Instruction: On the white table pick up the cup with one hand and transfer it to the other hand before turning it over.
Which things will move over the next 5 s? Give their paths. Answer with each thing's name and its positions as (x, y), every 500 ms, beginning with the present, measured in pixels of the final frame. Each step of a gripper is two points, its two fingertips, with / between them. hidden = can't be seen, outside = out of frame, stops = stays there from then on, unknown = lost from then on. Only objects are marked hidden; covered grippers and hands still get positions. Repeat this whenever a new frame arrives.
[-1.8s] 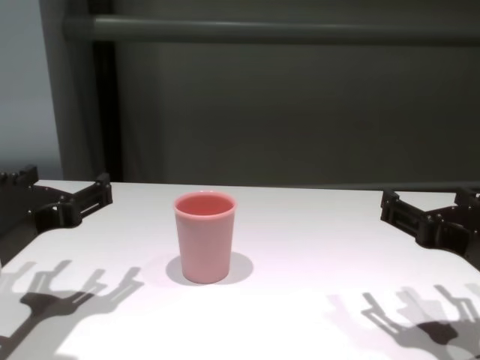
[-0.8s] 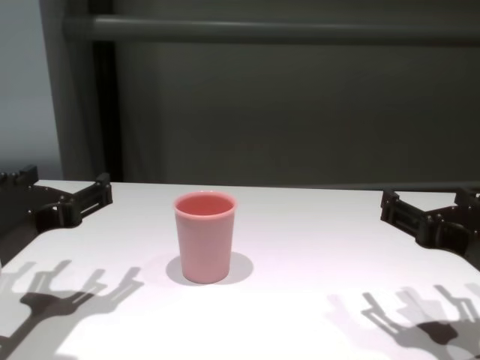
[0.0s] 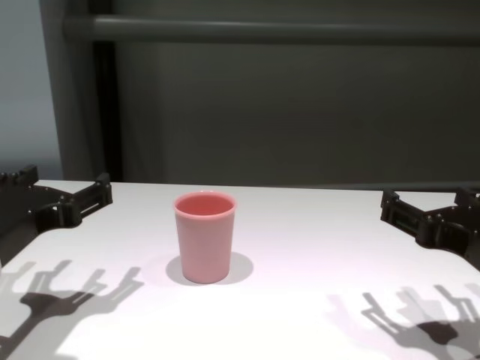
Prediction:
robot's left gripper: (34, 169)/(101, 175) (34, 169)/(101, 175) (33, 167)/(100, 173) (27, 119)/(97, 130) (59, 51)/(127, 84) (122, 22)/(174, 77) (176, 18)/(208, 90) (198, 50)/(210, 129) (200, 92)/(194, 169) (204, 129)/(184, 203) (216, 153)/(187, 224)

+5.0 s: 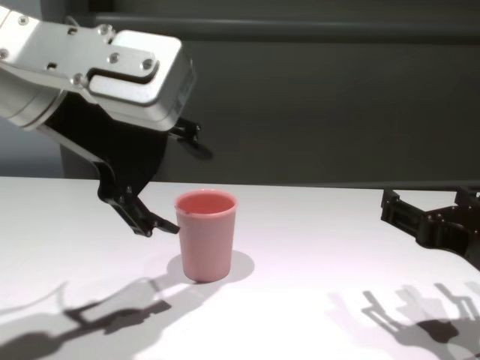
pink plastic cup: (205, 236) (205, 236) (205, 236) (205, 236) (205, 236) (207, 235) (210, 231) (220, 212) (237, 176) (263, 130) (284, 82)
robot's left gripper: (216, 153)/(187, 224) (228, 169)/(195, 235) (224, 183)/(188, 243) (218, 198)/(181, 254) (220, 206)/(185, 261) (222, 215)/(195, 259) (220, 223)/(205, 248) (218, 222)/(213, 231) (236, 190)/(235, 195) (262, 146)/(262, 151) (288, 100)/(290, 105)

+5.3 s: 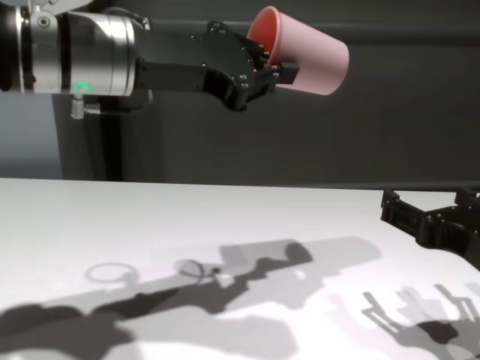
pink plastic cup: (296, 52) (283, 43) (271, 40) (275, 39) (288, 53) stops
robot's left gripper: (293, 67)/(295, 71) (282, 44)/(285, 47) (272, 39)/(275, 41) (273, 36)/(276, 38) (284, 49)/(287, 51) (287, 54)/(290, 57) stops
robot's right gripper: (392, 194)/(462, 191) (392, 194)/(462, 191) (392, 194)/(462, 191) (392, 194)/(462, 191) (392, 194)/(462, 191) (392, 194)/(462, 191) (392, 194)/(462, 191) (382, 189)/(450, 188) (365, 164)/(424, 178) (368, 124)/(408, 159) (379, 86)/(397, 138)

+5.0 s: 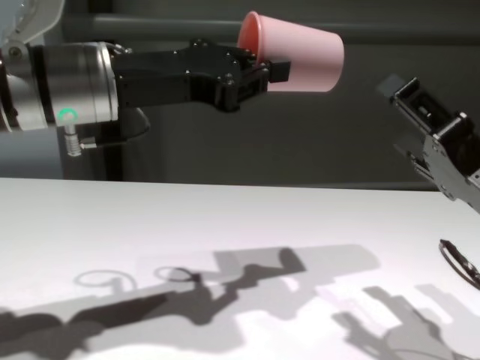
robot's right gripper: (379, 86)/(397, 138) (375, 64)/(377, 126) (358, 57)/(349, 121) (353, 50)/(340, 115) (360, 39)/(349, 106) (357, 30)/(347, 97) (346, 28)/(334, 95) (344, 29)/(330, 95) (342, 34)/(326, 98) (333, 33)/(317, 97) (325, 28)/(309, 91)

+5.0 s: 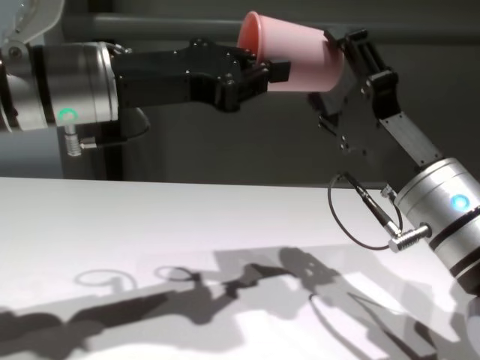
robot's left gripper: (287, 52)/(289, 55) (287, 52)/(289, 55) (287, 52)/(289, 55) (287, 52)/(289, 55) (287, 52)/(289, 55) (287, 52)/(289, 55) (287, 52)/(289, 55) (287, 51)/(292, 56) (288, 44)/(304, 58) (288, 29)/(317, 56) (276, 39)/(312, 70)
robot's right gripper: (325, 28)/(309, 91) (316, 23)/(300, 87) (311, 22)/(295, 86) (312, 19)/(296, 83) (312, 19)/(297, 76) (311, 23)/(297, 72) stops

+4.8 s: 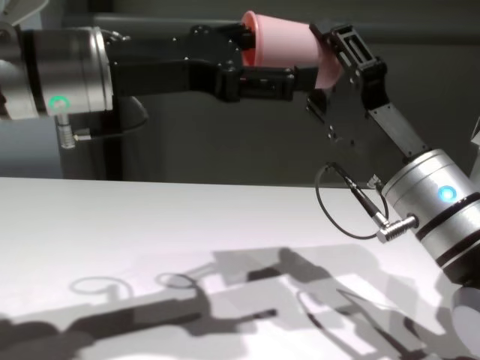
pink plastic cup: (290, 52) (290, 52) (289, 52) (289, 52) (287, 60) (286, 65) stops
robot's left gripper: (280, 33)/(315, 63) (273, 47)/(309, 78) (274, 48)/(310, 78) (272, 56)/(307, 87) (235, 82)/(269, 114) (166, 85)/(206, 113) (133, 88)/(182, 110) (123, 110)/(177, 125) (102, 136)/(159, 143) (90, 159)/(148, 160) (92, 169)/(149, 169)

